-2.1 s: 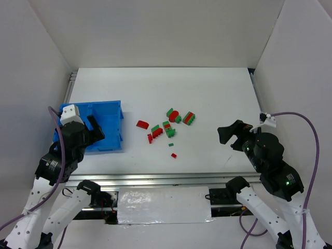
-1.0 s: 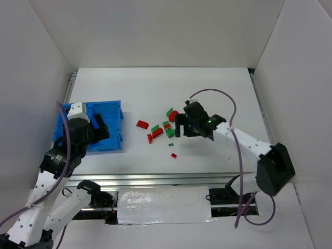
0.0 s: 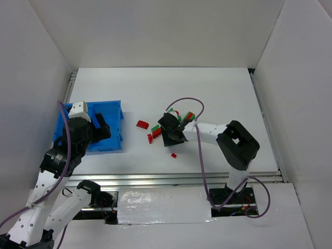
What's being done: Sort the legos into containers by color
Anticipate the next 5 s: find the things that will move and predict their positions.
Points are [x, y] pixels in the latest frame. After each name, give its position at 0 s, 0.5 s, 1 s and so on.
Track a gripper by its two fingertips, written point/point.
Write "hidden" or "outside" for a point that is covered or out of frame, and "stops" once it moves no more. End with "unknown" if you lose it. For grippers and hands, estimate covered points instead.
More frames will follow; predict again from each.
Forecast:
robot's left gripper: [89, 130]/[108, 126] [89, 130]/[108, 125] [88, 130]/[107, 125] [69, 137]/[87, 126] [66, 138]/[85, 126] [66, 138]/[84, 127] [67, 137]/[85, 126] [75, 133]/[94, 124] [78, 132]/[97, 124] [79, 132]/[98, 124] [100, 127]/[116, 121]
robot's right gripper: [167, 144]/[175, 142] [167, 145]/[174, 143] [168, 146]/[172, 145] [129, 128]/[134, 127] [102, 120]/[110, 117] [97, 120]/[111, 113] [117, 116]/[130, 109] [137, 123]/[146, 115] [141, 128]/[148, 121] [142, 129]/[145, 125] [139, 121]/[143, 117]

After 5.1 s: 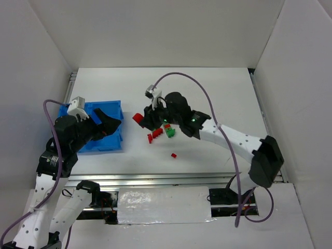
red curved lego brick: [139, 119] [135, 123] [130, 126] [111, 123] [83, 121] [75, 125] [81, 130] hidden hidden hidden [81, 130]
tiny red lego brick: [174, 156] [174, 156] [174, 156] [174, 156] [174, 156] [174, 156] [174, 156] hidden hidden hidden [149, 135]
robot's left gripper: [106, 125]/[120, 120] [126, 129]/[134, 124] [129, 127]/[134, 124] [118, 122]/[122, 120] [68, 119]/[72, 115] [62, 126]/[72, 112] [75, 112]/[92, 100] [88, 123]/[106, 117] [93, 128]/[110, 123] [120, 127]/[130, 126] [129, 120]/[136, 131]
robot's right gripper: [139, 123]/[143, 119] [135, 133]/[139, 128] [129, 130]/[133, 125] [128, 133]/[140, 121] [152, 130]/[166, 120] [157, 135]/[170, 125] [164, 145]/[177, 140] [171, 157]/[181, 153] [171, 157]/[174, 156] [152, 143]/[154, 142] [152, 129]/[154, 129]

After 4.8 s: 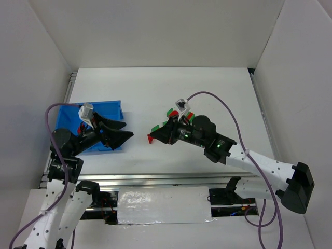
tiny red lego brick: [149, 135] hidden [157, 133] [157, 133] [157, 133] [157, 133] [157, 133] [147, 122] [129, 104] hidden [79, 118]
robot's left gripper: [126, 123]/[133, 132] [151, 122]/[157, 141] [156, 123]/[162, 142] [157, 122]/[163, 141] [158, 125]/[163, 141] [157, 126]/[162, 141] [158, 130]/[160, 137] [157, 126]/[160, 132] [87, 96]/[92, 93] [64, 121]/[72, 110] [64, 122]/[75, 107]
robot's right gripper: [151, 133]/[152, 132] [155, 125]/[156, 126] [156, 131]/[157, 132] [157, 132]/[158, 133] [157, 132]/[157, 133] [156, 132]/[157, 133] [156, 131]/[157, 132] [157, 128]/[162, 132] [179, 118]/[186, 123] [175, 126]/[184, 129] [172, 125]/[184, 128]

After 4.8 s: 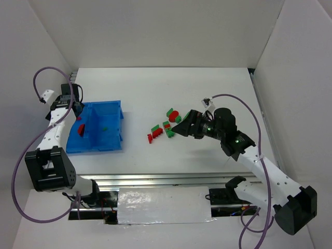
red arch lego piece: [150, 139] [150, 139] [150, 139] [150, 139] [150, 140] [147, 142] [140, 143] [138, 142] [136, 141] [134, 134] [92, 123]
robot's left gripper: [64, 126]/[74, 111] [79, 114]/[95, 104] [90, 130]/[107, 126] [92, 128]/[109, 125] [93, 128]/[110, 125] [101, 128]/[117, 127] [126, 130]/[131, 140] [128, 132]/[132, 141] [132, 134]/[134, 142] [133, 135]/[134, 137] [81, 113]/[85, 111]
robot's right gripper: [173, 128]/[183, 131] [170, 113]/[185, 114] [156, 132]/[170, 129] [146, 142]/[156, 139] [148, 140]/[152, 139] [147, 144]/[150, 143] [139, 144]/[139, 143] [138, 145]/[138, 143] [135, 143]/[135, 142] [134, 146]/[135, 139] [155, 129]/[164, 130]

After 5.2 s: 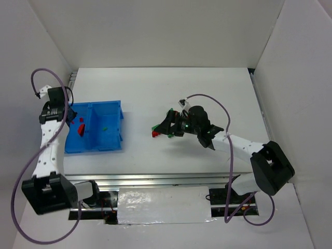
red arch lego piece: [71, 120] [71, 144] [74, 143] hidden hidden hidden hidden [74, 143] [74, 143] hidden hidden
green square lego brick: hidden [166, 123] hidden [166, 123] hidden [151, 129] [144, 137] [144, 138] [143, 135] [142, 130] [138, 130]
small red and green lego stack: hidden hidden [168, 128] [168, 128] hidden [154, 134] [147, 141] [147, 142] [147, 140] [146, 133] [141, 134]
robot's left gripper: [64, 119]/[67, 116] [56, 125]/[71, 113] [76, 121]/[93, 112] [89, 129]/[106, 123] [92, 128]/[108, 124] [115, 127]/[126, 124] [139, 132]/[145, 132] [146, 135]/[150, 134] [144, 130]/[148, 130] [142, 125]/[146, 125] [137, 126]/[142, 125]
robot's right gripper: [155, 130]/[165, 131] [158, 130]/[169, 130] [165, 134]/[181, 132] [165, 135]/[179, 130] [167, 135]/[175, 132] [158, 138]/[166, 133] [147, 147]/[153, 139] [148, 149]/[154, 141] [147, 145]/[153, 137] [159, 136]/[166, 131] [170, 138]/[179, 136]

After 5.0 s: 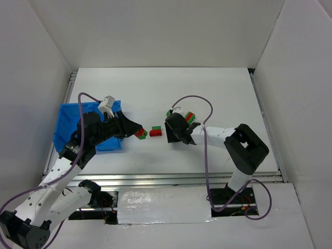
green square lego brick: [137, 130] [137, 131] [140, 133] [139, 136] [139, 135] [139, 135] hidden hidden [110, 132] hidden hidden
small red and green lego stack: [141, 134] [141, 134] [144, 137] [142, 139] [143, 139] [143, 139] [149, 141] [155, 141] [156, 144] [158, 149] [162, 157]
robot's left gripper: [137, 126]/[142, 125] [136, 126]/[141, 126] [140, 128]/[144, 128] [139, 132]/[143, 132] [139, 132]/[144, 131] [139, 131]/[143, 130] [123, 120]/[129, 118] [99, 123]/[110, 115] [109, 114]/[122, 109] [147, 131]/[148, 148] [156, 139]/[155, 159]
robot's right gripper: [169, 138]/[179, 136] [162, 137]/[177, 132] [139, 151]/[148, 136] [137, 143]/[145, 133] [136, 143]/[143, 134] [138, 141]/[142, 135] [146, 144]/[150, 139] [151, 142]/[156, 136] [153, 147]/[156, 141] [157, 151]/[157, 145] [160, 159]/[159, 153]

